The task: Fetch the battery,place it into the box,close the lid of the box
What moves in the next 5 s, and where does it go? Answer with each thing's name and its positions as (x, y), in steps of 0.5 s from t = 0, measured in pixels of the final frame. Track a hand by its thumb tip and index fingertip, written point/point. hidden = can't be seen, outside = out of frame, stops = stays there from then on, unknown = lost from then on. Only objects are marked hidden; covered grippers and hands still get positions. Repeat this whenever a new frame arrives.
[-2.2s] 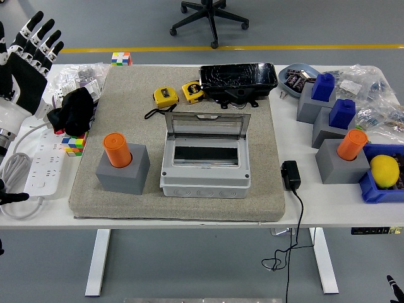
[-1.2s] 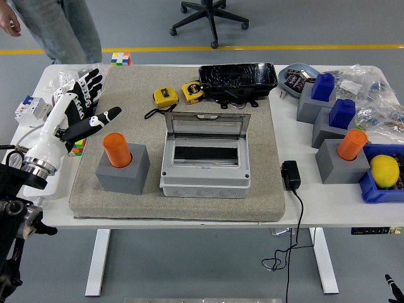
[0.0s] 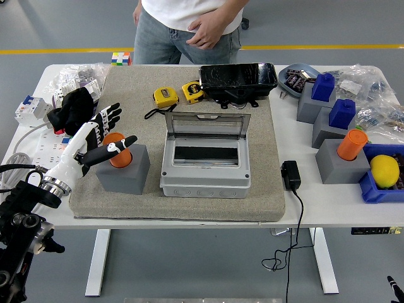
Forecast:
left robot hand: (136, 138)/(119, 104) (138, 140)/(120, 107) (135, 140)/(114, 106) (141, 145)/(118, 108) (147, 143)/(123, 105) (151, 145)/(128, 108) (151, 149)/(130, 113) (152, 152)/(134, 118) (152, 152)/(137, 124) (152, 150)/(137, 136) (150, 148)/(132, 140)
human hand on the left: (140, 21)/(138, 25) (157, 43)/(155, 45) (159, 44)/(157, 46) (159, 44)/(156, 46) (158, 43)/(156, 45) (158, 42)/(156, 44) (158, 42)/(155, 44) (158, 42)/(155, 44) (158, 42)/(155, 44) (158, 42)/(156, 45) outside
human hand on the right: (189, 28)/(187, 42) (209, 30)/(206, 47) (212, 35)/(210, 55) (211, 45)/(212, 62) (210, 52)/(219, 64) (211, 55)/(219, 64) stops

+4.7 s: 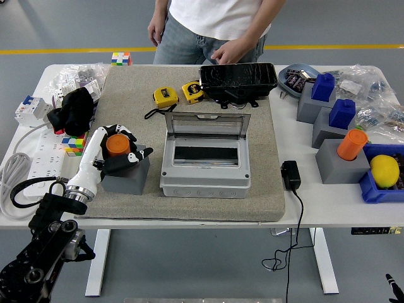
orange cylindrical battery: (121, 151) (115, 152) (112, 148) (107, 139) (112, 109) (166, 128) (189, 148) (203, 167) (205, 158) (205, 148) (210, 148)
gray block with round hole: (123, 169) (118, 171) stops
left robot hand: (153, 150)/(136, 140) (149, 148)/(129, 140) (147, 141)/(125, 134) (143, 130)/(121, 123) (156, 109)/(131, 98) (210, 144)/(191, 119) (233, 168)/(216, 137) (247, 186)/(229, 156) (249, 175)/(230, 148) (247, 161)/(228, 138) (252, 159)/(233, 139)
human hand on the left: (159, 42)/(157, 45) outside outside outside outside (144, 14)/(140, 15) (159, 13)/(155, 13) (161, 22)/(157, 24) (161, 25)/(158, 27) stops
human hand on the right: (211, 57)/(220, 64) (211, 57)/(220, 64) (212, 58)/(220, 65) (213, 59)/(220, 65) (213, 59)/(220, 65) (206, 87)/(199, 98) (205, 109)/(199, 122) (204, 115)/(199, 129) stops

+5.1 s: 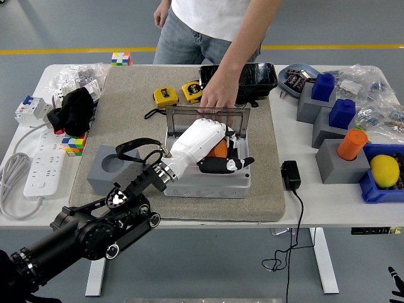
orange cylindrical battery: (211, 148) (210, 148) (209, 145) (208, 143) (209, 146) (211, 150) (212, 159) hidden hidden hidden hidden
left robot hand: (253, 160)/(235, 140) (252, 159)/(234, 139) (252, 156)/(233, 136) (251, 154)/(231, 134) (252, 157)/(233, 138) (254, 161)/(238, 140) (263, 171)/(255, 148) (269, 160)/(272, 151) (254, 99)/(283, 112) (234, 63)/(258, 68) (235, 88)/(231, 63)
human hand on the left: (162, 26)/(158, 28) (161, 26)/(158, 28) (161, 26)/(158, 28) (161, 26)/(158, 28) (161, 26)/(158, 28) (161, 26)/(158, 28) (159, 25)/(156, 27) (157, 24)/(153, 26) (156, 22)/(152, 23) (155, 20)/(151, 21) (156, 18)/(153, 19)

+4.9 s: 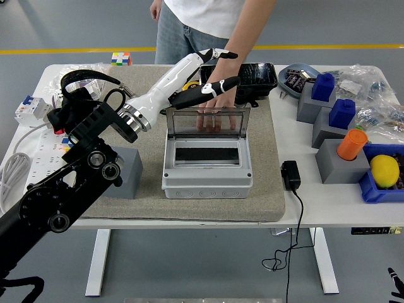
gray box with transparent hinged lid: (208, 155) (208, 155) (208, 155) (208, 158) (208, 156) (208, 155) (208, 155) (208, 155) (208, 158) (208, 163) (208, 164)
left robot hand: (240, 80)/(237, 56) (218, 121)/(205, 89) (217, 129)/(203, 101) (225, 140)/(207, 120) (240, 154)/(224, 135) (257, 154)/(244, 134) (240, 128)/(232, 94) (224, 131)/(217, 97) (225, 144)/(218, 113) (232, 165)/(229, 130) (236, 185)/(232, 146)
human hand on the left: (157, 18)/(154, 20) (153, 18)/(149, 18) (150, 18)/(147, 19) stops

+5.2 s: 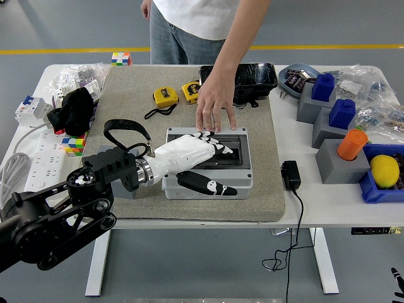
left robot hand: (237, 193)/(232, 152) (240, 148)/(238, 110) (191, 65)/(206, 47) (69, 1)/(129, 1) (0, 41)/(37, 14) (4, 33)/(23, 36) (1, 40)/(22, 27) (0, 45)/(12, 22) (0, 58)/(0, 39) (0, 65)/(0, 55) (0, 54)/(0, 16)
human hand on the left: (149, 18)/(146, 18) (124, 8)/(122, 10) outside outside outside outside outside outside outside outside outside
human hand on the right: (203, 116)/(199, 131) (199, 116)/(199, 130) (72, 45)/(59, 52) outside outside outside outside outside outside outside outside

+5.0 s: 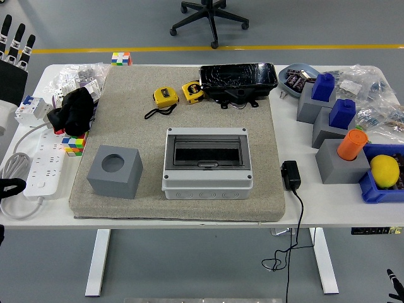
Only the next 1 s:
left robot hand: (0, 54)/(0, 16) (0, 57)/(0, 21) (0, 63)/(0, 25)

